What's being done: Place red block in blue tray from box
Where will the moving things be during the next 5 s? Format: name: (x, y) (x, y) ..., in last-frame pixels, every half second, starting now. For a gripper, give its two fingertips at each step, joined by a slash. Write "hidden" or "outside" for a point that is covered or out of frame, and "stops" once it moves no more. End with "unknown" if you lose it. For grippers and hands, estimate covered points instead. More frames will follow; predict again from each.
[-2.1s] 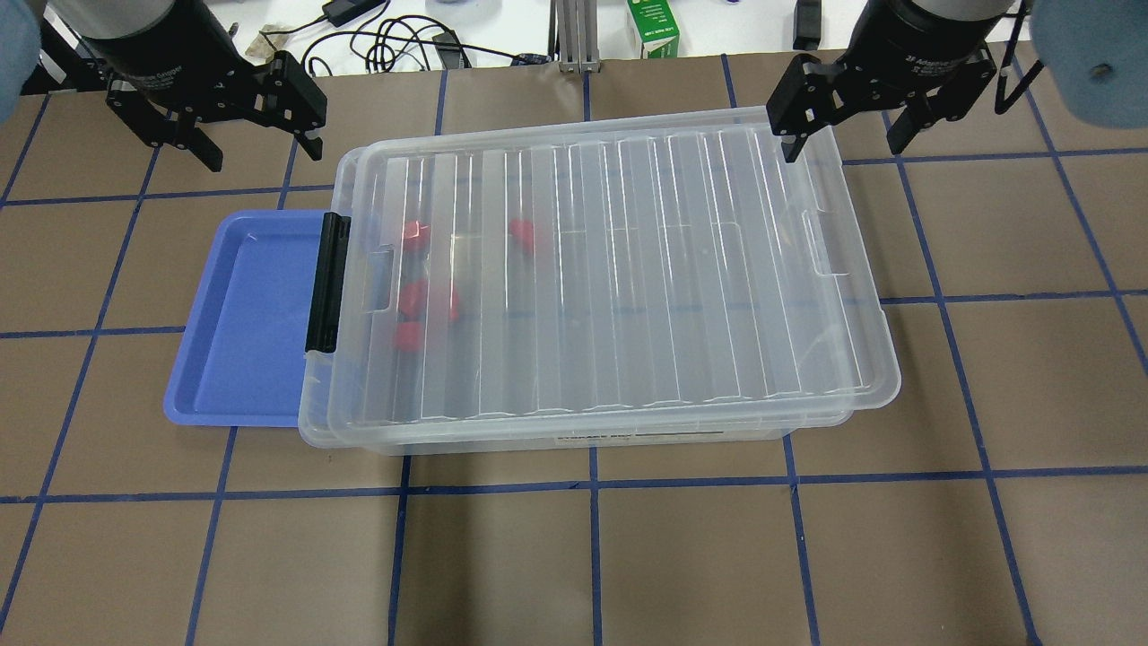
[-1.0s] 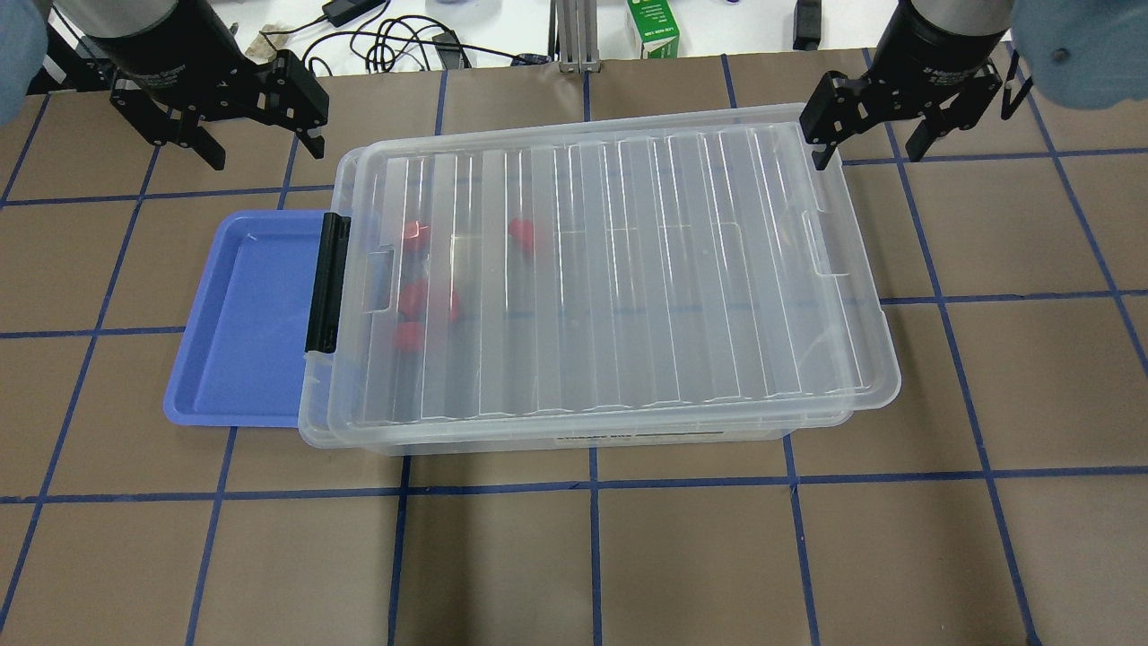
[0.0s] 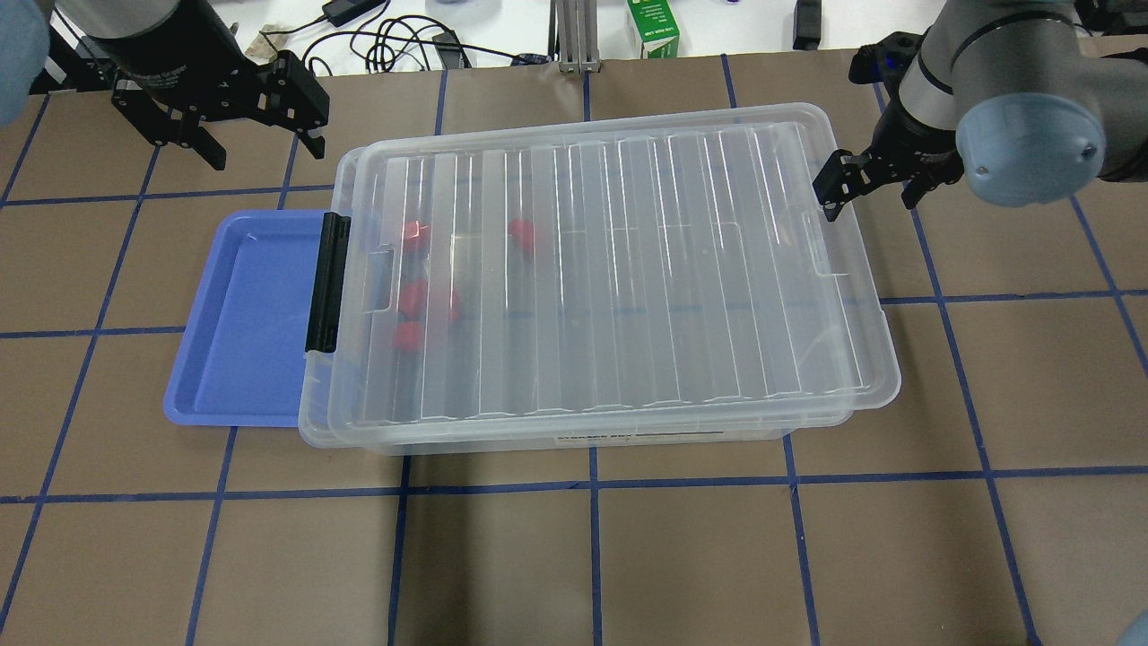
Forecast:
clear plastic box lid: (603, 271) (647, 269) (695, 266) (747, 264) (776, 264) stops
robot's left gripper: (226, 161)/(317, 151) (227, 162)/(318, 151) (227, 163)/(318, 152) (228, 163)/(319, 152) (229, 164)/(319, 153) (229, 164)/(320, 152) (268, 178)/(357, 164) (343, 235)/(419, 217) (376, 283)/(442, 256) (397, 293)/(462, 267) (405, 300)/(468, 275)
robot's right gripper: (833, 213)/(905, 203) (877, 207)/(949, 199) (928, 204)/(1002, 196) (979, 204)/(1056, 200) (1011, 208)/(1089, 207) (1011, 205)/(1090, 204) (1012, 167)/(1095, 163) (1047, 127)/(1145, 121) (1037, 119)/(1142, 115) (861, 126)/(963, 124) (796, 135)/(896, 133)

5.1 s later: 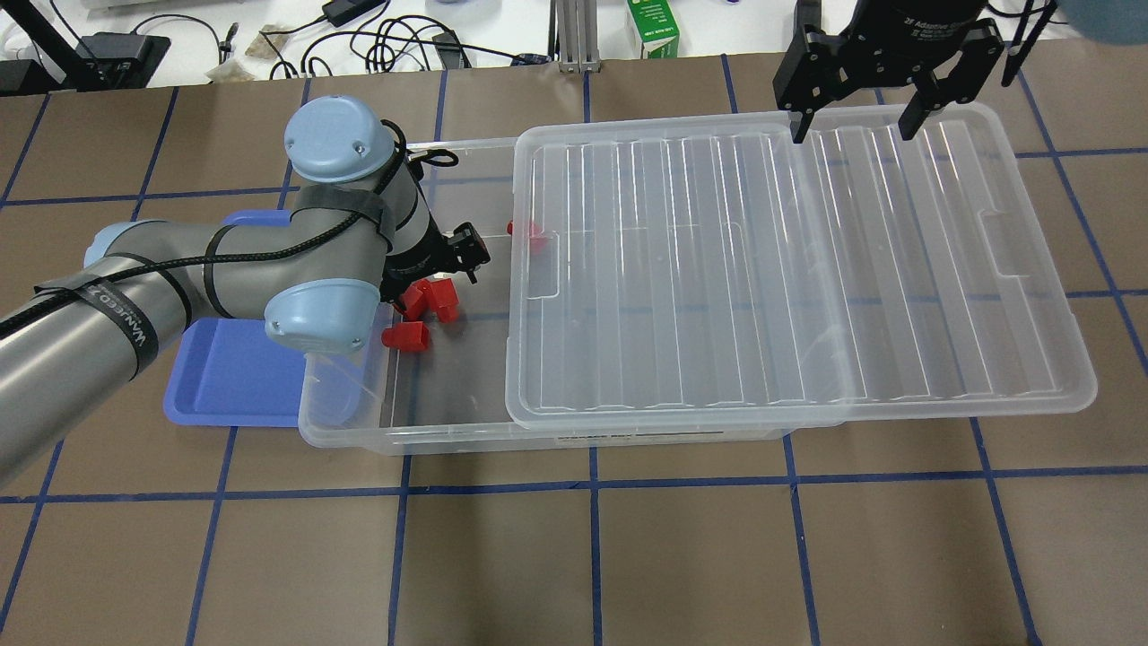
red block: (443, 300) (443, 300) (443, 300) (443, 300) (443, 300) (443, 300) (438, 303) (429, 288) (402, 257) (331, 217) (238, 234)
robot's left gripper: (406, 300)/(469, 275) (408, 294)/(470, 272) (407, 295)/(469, 274) (411, 300)/(471, 280) (411, 302)/(470, 283) (409, 305)/(461, 288) (422, 298)/(446, 290) (416, 287)/(440, 279) (391, 258)/(418, 249) (326, 214)/(358, 205) (203, 238)/(233, 232)

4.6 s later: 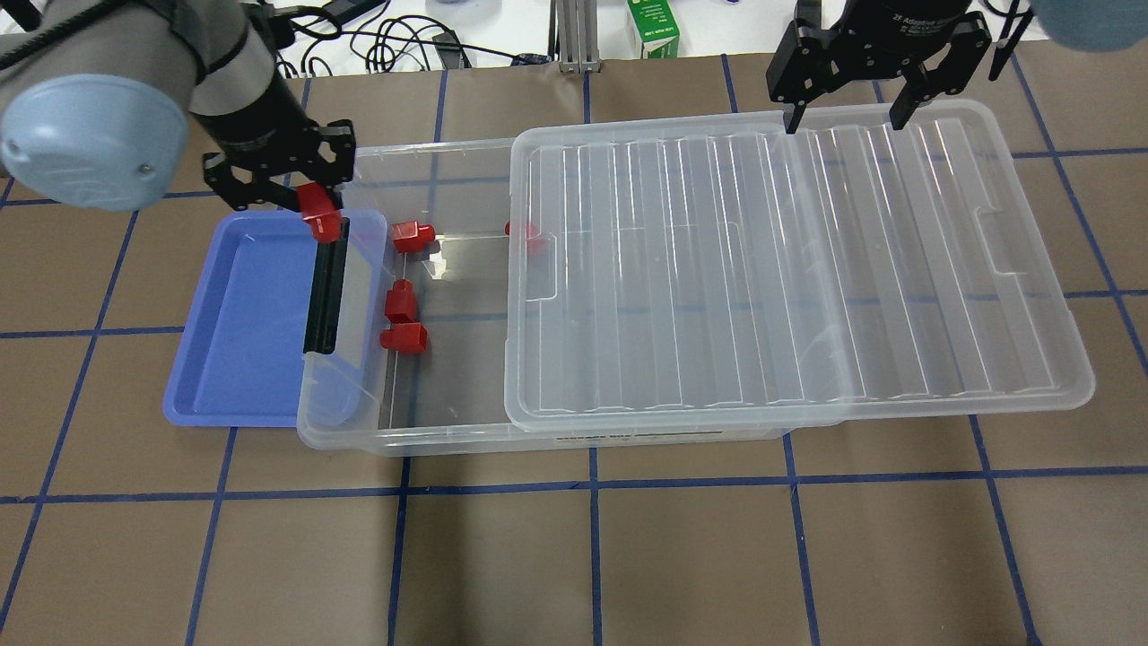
red block: (319, 212) (225, 238) (245, 281) (278, 326) stops
robot's left gripper: (306, 211)/(339, 202) (199, 248)/(228, 242) (231, 307)/(255, 302) (222, 301)/(266, 292) (168, 236)/(237, 225) (208, 199)/(297, 196) (223, 190)/(315, 184) stops
robot's right gripper: (792, 126)/(890, 123) (792, 126)/(890, 124) (793, 126)/(891, 124) (794, 126)/(892, 123) (794, 126)/(892, 123) (839, 118)/(935, 111) (1059, 128)/(1146, 122) (1090, 183)/outside (1063, 234)/(1136, 226) (1050, 244)/(1122, 236) (1018, 247)/(1088, 239)

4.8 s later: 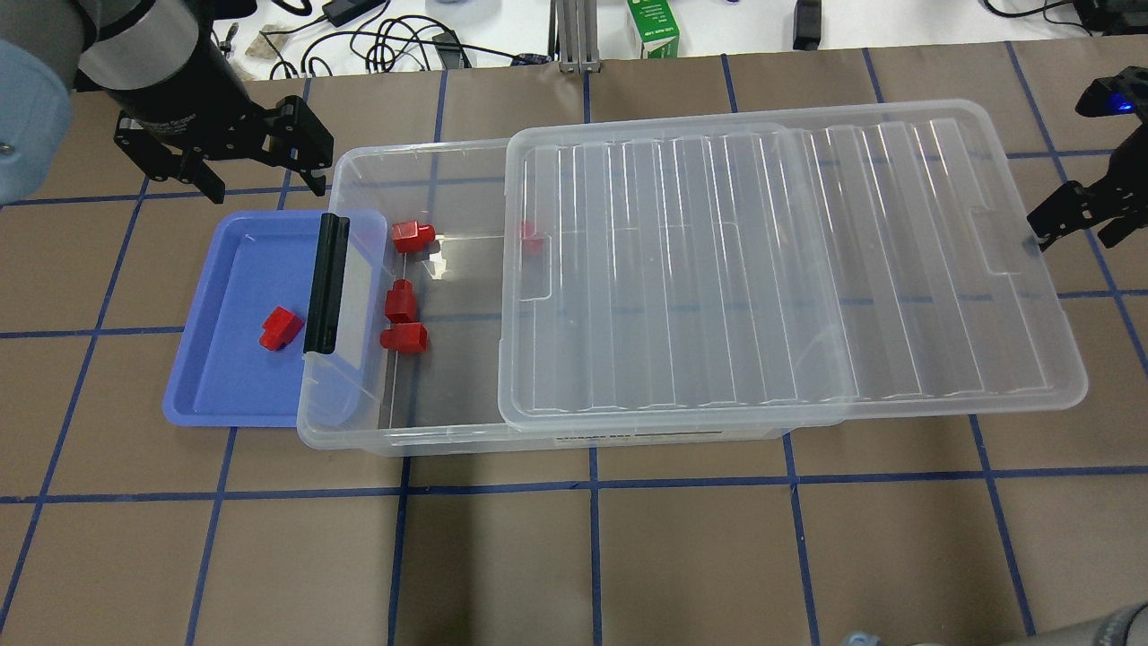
clear plastic box lid: (771, 264) (723, 266) (675, 269) (631, 271) (602, 273) (594, 273) stops
robot's right gripper: (1033, 250)/(1103, 242) (988, 243)/(1057, 234) (936, 236)/(1006, 229) (884, 233)/(956, 228) (857, 233)/(930, 229) (850, 226)/(923, 219) (890, 159)/(971, 150) (884, 138)/(981, 130) (790, 163)/(887, 154) stops

